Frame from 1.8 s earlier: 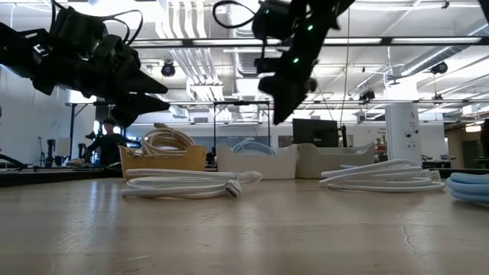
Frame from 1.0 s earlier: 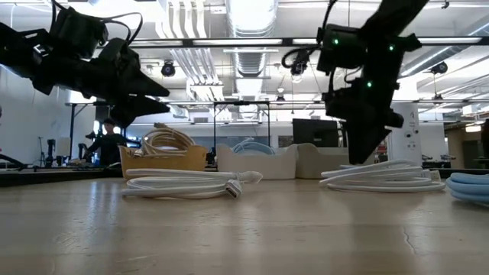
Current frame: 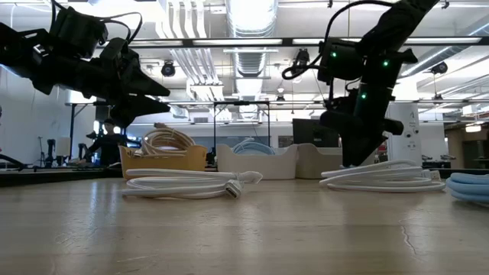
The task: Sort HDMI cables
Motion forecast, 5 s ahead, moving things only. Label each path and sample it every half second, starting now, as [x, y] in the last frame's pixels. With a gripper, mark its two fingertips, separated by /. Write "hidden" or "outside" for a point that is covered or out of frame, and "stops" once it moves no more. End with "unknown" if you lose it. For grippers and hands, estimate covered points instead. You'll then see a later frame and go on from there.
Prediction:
light blue coiled cable: [372, 173] [372, 173] [365, 154] [355, 129] [323, 109] [265, 110] [246, 143] [246, 147] stops
white plastic bin: [257, 163] [257, 163] [253, 163] [249, 163] stops
grey plastic bin: [335, 161] [335, 161] [332, 161] [327, 162] stops
robot's right gripper: [346, 168]/[354, 167] [352, 182]/[361, 182] [353, 180]/[356, 180] [363, 150]/[365, 150] [289, 86]/[291, 87] [243, 106]/[245, 106] [221, 142]/[224, 141] [223, 138]/[232, 135] [262, 111]/[269, 109] [342, 117]/[352, 122] [422, 109]/[413, 119]

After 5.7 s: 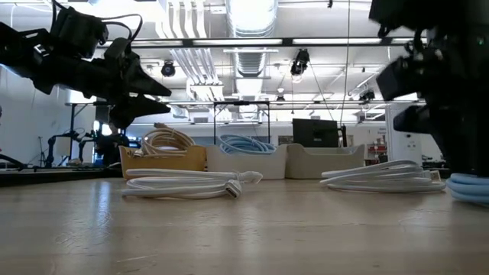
light blue coiled cable: [475, 189] [382, 140] [289, 92] [249, 96] [244, 135] [243, 143] stops
white coiled cable: [382, 178] [382, 178] [382, 178] [382, 178] [382, 178] [382, 178] [382, 178] [382, 178] [374, 178] [367, 178] [351, 166]
robot's right gripper: outside/[466, 181] outside/[478, 207] [319, 83]/[316, 84] [255, 72]/[256, 70] [258, 137]/[260, 136] [252, 137]/[257, 134] [267, 117]/[272, 114] [312, 133]/[313, 133] [363, 175]/[361, 175] [361, 192]/[359, 191] [343, 170]/[343, 169]

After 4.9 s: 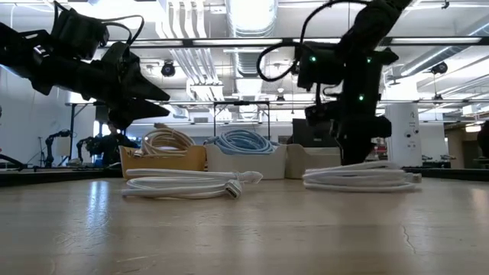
white coiled cable: [361, 178] [322, 126] [325, 122] [321, 152] [321, 157] stops
white coiled cable: [189, 184] [189, 184] [189, 184] [189, 184] [189, 184] [189, 184] [189, 184] [189, 184] [216, 174] [254, 159] [293, 144]
robot's left gripper: [167, 112]/[168, 99] [167, 112]/[168, 99] [167, 112]/[168, 99] [167, 112]/[168, 99] [167, 112]/[168, 99] [167, 112]/[168, 99] [168, 105]/[167, 92] [167, 97]/[160, 87] [167, 104]/[161, 95] stops
robot's right gripper: [346, 182]/[346, 181] [325, 96]/[326, 94] [334, 113]/[337, 112] [328, 146]/[331, 143] [310, 135]/[316, 132] [241, 99]/[244, 104] [215, 128]/[219, 133] [192, 182]/[197, 185] [209, 180]/[210, 180] [270, 113]/[271, 112] [316, 116]/[317, 116]

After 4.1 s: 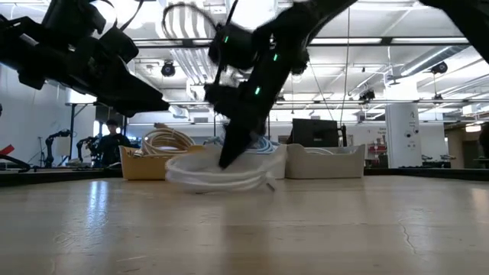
white coiled cable: [222, 172] [262, 156] [301, 141] [311, 138] [311, 140] [311, 145] stops
robot's left gripper: [167, 105]/[161, 96] [167, 107]/[163, 97] [168, 105]/[164, 96] [169, 106]/[166, 97] [169, 106]/[166, 97] [169, 105]/[166, 96] [171, 71]/[169, 62] [150, 59]/[150, 59] [137, 65]/[137, 65] [123, 68]/[123, 68] [124, 79]/[124, 79]
robot's right gripper: [220, 167]/[220, 167] [284, 108]/[284, 108] [316, 124]/[317, 123] [320, 128]/[321, 128] [317, 134]/[318, 133] [318, 135]/[322, 132] [335, 112]/[340, 110] [343, 77]/[342, 79] [365, 50]/[362, 53] [384, 44]/[381, 47] [386, 65]/[383, 68]

